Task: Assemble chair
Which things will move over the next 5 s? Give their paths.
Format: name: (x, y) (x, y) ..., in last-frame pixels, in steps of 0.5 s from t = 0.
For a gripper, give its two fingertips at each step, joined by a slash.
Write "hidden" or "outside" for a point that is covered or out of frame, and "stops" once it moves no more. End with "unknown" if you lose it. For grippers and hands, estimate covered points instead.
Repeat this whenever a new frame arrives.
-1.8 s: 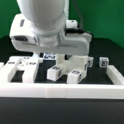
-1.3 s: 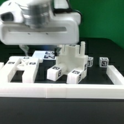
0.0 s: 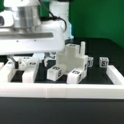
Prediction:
white chair back: (21, 69) (21, 69) (21, 69) (20, 69) (20, 69) (20, 59) (21, 43) (28, 35) (38, 31) (49, 32) (60, 33)
gripper: (19, 68)/(41, 67) (20, 72)/(42, 71) (19, 74)/(41, 73) (16, 76)/(37, 76) (23, 77)/(35, 76) (27, 69)/(36, 69) (25, 44)/(36, 43) (28, 44)/(38, 43) (38, 32)/(46, 32) (64, 32)/(73, 32) (66, 35)/(75, 36)

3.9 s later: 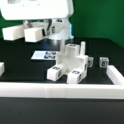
white chair back: (35, 31) (47, 32) (58, 32) (69, 33) (73, 34) (74, 35) (74, 36) (75, 36) (76, 35) stops
gripper: (34, 36)/(43, 36) (62, 30)/(71, 31) (64, 34)/(73, 35) (70, 38)/(80, 39) (75, 39)/(85, 40) (75, 41)/(85, 42) (76, 41)/(85, 42) (76, 41)/(86, 42) (78, 40)/(88, 40) (79, 39)/(88, 40) (78, 38)/(88, 39)

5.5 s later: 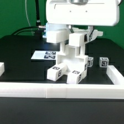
white chair back: (74, 36) (74, 36) (74, 36) (74, 36) (74, 36) (73, 36) (72, 36) (72, 36) (74, 37) (75, 40) (72, 45)
gripper: (76, 40)/(85, 41) (76, 40)/(85, 41) (75, 40)/(84, 41) (77, 40)/(87, 40) (77, 40)/(87, 41) (75, 39)/(84, 40) (73, 40)/(82, 40) (72, 39)/(81, 40) (76, 41)/(85, 41) (75, 43)/(84, 44) (73, 50)/(82, 50)

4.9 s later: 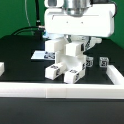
white chair back: (72, 44) (70, 48) stops
white chair seat with legs: (67, 64) (65, 64) stops
gripper: (74, 48)/(82, 49) (71, 54)/(80, 55) (71, 54)/(80, 55) (65, 53)/(84, 56) (64, 52)/(84, 54) (69, 36)/(89, 37) (69, 35)/(89, 36) (63, 37)/(83, 35) (60, 35)/(80, 32) (57, 32)/(76, 30) (50, 35)/(66, 31)

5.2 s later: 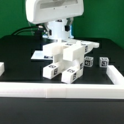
white chair back: (70, 49) (70, 49) (70, 49) (71, 49) (75, 50) (77, 51) (79, 51) (83, 54) (86, 55) (87, 56) (87, 56)
white chair seat with legs: (65, 64) (65, 64) (65, 64) (64, 64) (64, 64) (67, 66) (67, 66) (69, 69) (71, 70) (72, 71) (72, 71)
gripper: (50, 35)/(65, 31) (47, 40)/(60, 36) (47, 45)/(60, 40) (51, 47)/(65, 43) (58, 47)/(72, 42) (57, 49)/(72, 44) (62, 50)/(79, 46) (64, 51)/(82, 48) (67, 51)/(86, 48) (67, 51)/(86, 48) (67, 49)/(86, 46)

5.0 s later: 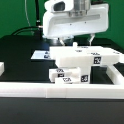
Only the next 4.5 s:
gripper: (67, 49)/(86, 46) (86, 46)/(104, 45) (87, 48)/(106, 47) (92, 53)/(110, 52) (93, 53)/(111, 53) (97, 56)/(114, 56) (97, 59)/(114, 59) (97, 63)/(114, 63) (98, 63)/(111, 63) (99, 61)/(107, 61)

